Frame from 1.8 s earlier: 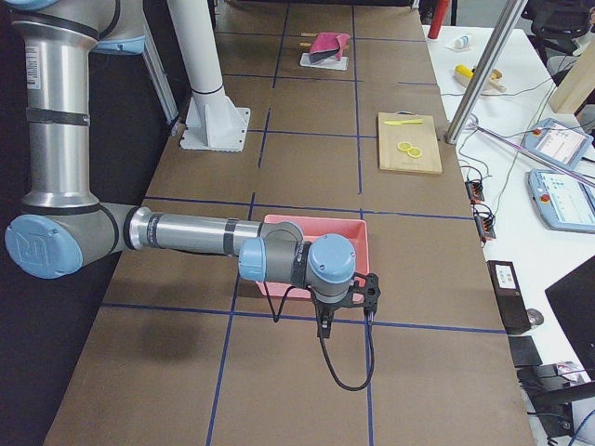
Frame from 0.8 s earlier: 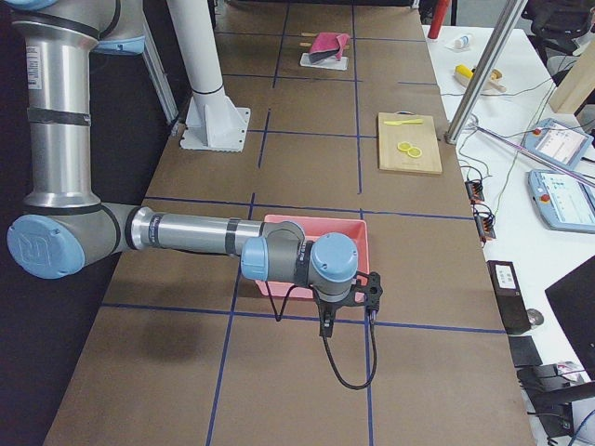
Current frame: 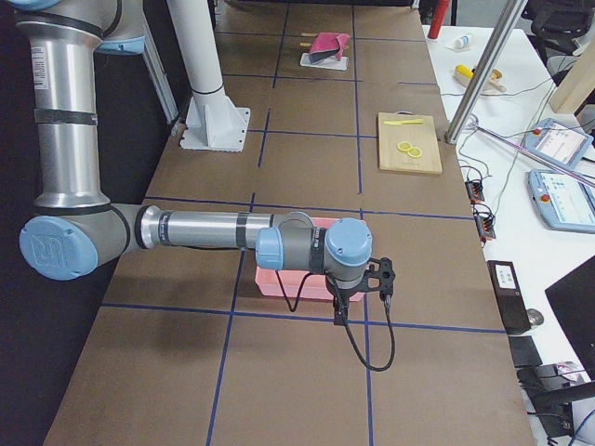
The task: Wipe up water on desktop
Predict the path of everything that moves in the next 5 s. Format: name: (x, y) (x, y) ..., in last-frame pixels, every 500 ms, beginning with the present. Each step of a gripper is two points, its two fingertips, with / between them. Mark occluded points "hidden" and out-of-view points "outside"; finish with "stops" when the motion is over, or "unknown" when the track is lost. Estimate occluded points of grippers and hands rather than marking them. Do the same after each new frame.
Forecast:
pink and grey cloth: (328, 46) (328, 46) (328, 46) (328, 46) (328, 46) (328, 46) (328, 46) (330, 40) (332, 34) (333, 27) (342, 20)
robot's left gripper: outside outside (342, 7)/(343, 11) (337, 25)/(338, 29) (334, 31)/(335, 35) (334, 34)/(335, 37) (334, 36)/(334, 37) (333, 36)/(334, 36) (335, 29)/(335, 29) (338, 17)/(338, 17) (350, 5)/(350, 5)
robot's right gripper: (340, 282)/(339, 316) (347, 272)/(348, 305) (350, 262)/(353, 295) (351, 261)/(354, 294) (351, 261)/(354, 294) (350, 262)/(353, 295) (350, 263)/(353, 296) (350, 262)/(353, 296) (351, 261)/(353, 295) (353, 256)/(356, 289) (365, 211)/(369, 241)

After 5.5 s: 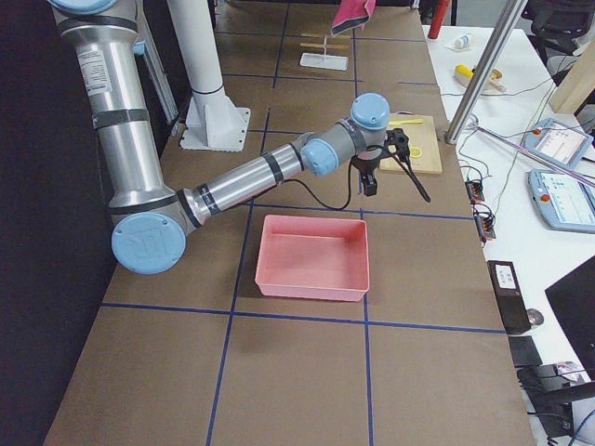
pink and grey cloth: (352, 14) (356, 33) (353, 50) (346, 65) (338, 81) (333, 85) (329, 85) (325, 85) stops
robot's left gripper: (359, 2)/(360, 2) (360, 21)/(360, 21) (359, 46)/(359, 46) (358, 60)/(358, 59) (345, 71)/(345, 71) (335, 75)/(336, 75) stops
robot's right gripper: (360, 165)/(368, 191) (354, 107)/(362, 130) (330, 82)/(341, 101) (313, 74)/(325, 90) (311, 73)/(324, 88) (311, 75)/(324, 90) (310, 75)/(323, 90) (309, 76)/(322, 90) (310, 78)/(320, 89) (315, 84)/(315, 84) (315, 82)/(315, 82)

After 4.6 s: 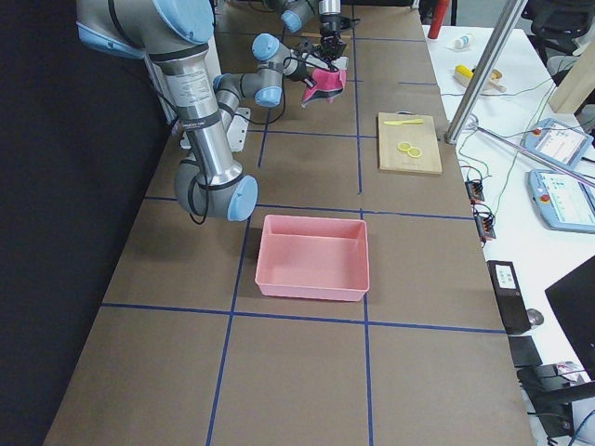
pink and grey cloth: (325, 85) (324, 88) (322, 91) (320, 94) (314, 98) (308, 111) (303, 126) (297, 142) (302, 155) (312, 168) (329, 182)
robot's left gripper: (332, 74)/(332, 74) (329, 73)/(335, 73) (323, 71)/(340, 68) (326, 69)/(343, 67) (329, 54)/(342, 55) (328, 33)/(335, 37) (334, 20)/(337, 28) (338, 7)/(338, 17) stops
robot's right gripper: (315, 83)/(315, 84) (315, 82)/(315, 82) (315, 82)/(315, 82) (315, 82)/(316, 82) (311, 84)/(311, 84) (298, 100)/(298, 100) (288, 116)/(288, 116) (289, 129)/(289, 130) (297, 147)/(297, 148) (318, 167)/(318, 168) (343, 188)/(343, 188)

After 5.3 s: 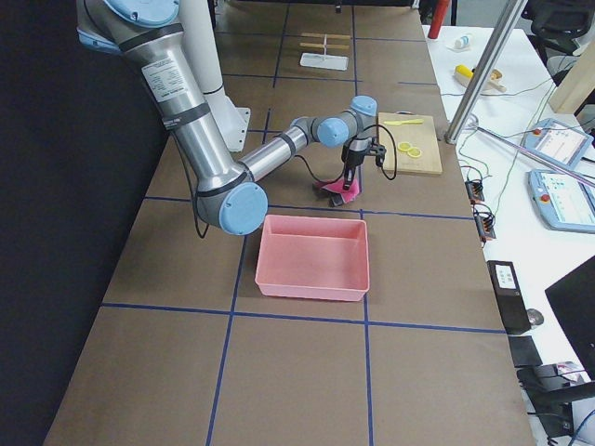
pink and grey cloth: (339, 190) (326, 182) (303, 167) (289, 156) (310, 164) (331, 172) (350, 176) (352, 158) (344, 191) (336, 223) (333, 253)
robot's left gripper: (340, 4)/(339, 14) (340, 4)/(339, 14) (340, 4)/(340, 14) (341, 3)/(340, 14) (341, 3)/(340, 13) (341, 3)/(340, 13) (341, 3)/(340, 13) (341, 3)/(340, 13) outside/(340, 10) outside outside
robot's right gripper: (345, 189)/(345, 189) (325, 175)/(325, 175) (297, 157)/(297, 157) (284, 147)/(284, 147) (316, 162)/(316, 162) (342, 173)/(342, 174) (353, 163)/(353, 164) (350, 147)/(350, 147) (344, 174)/(344, 174) (334, 208)/(334, 209) (335, 217)/(335, 219)

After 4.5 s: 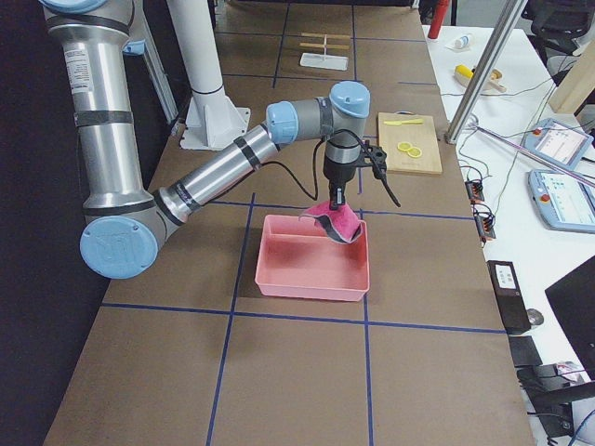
pink and grey cloth: (337, 222) (333, 252) (332, 264) (332, 264) (332, 264) (332, 264) (332, 264) hidden hidden hidden hidden
robot's right gripper: (334, 207)/(334, 208) (334, 217)/(335, 218) (336, 209)/(338, 231) (340, 223)/(344, 252) (343, 241)/(348, 272) (338, 266)/(338, 298) (340, 276)/(340, 309) (338, 283)/(337, 317) stops

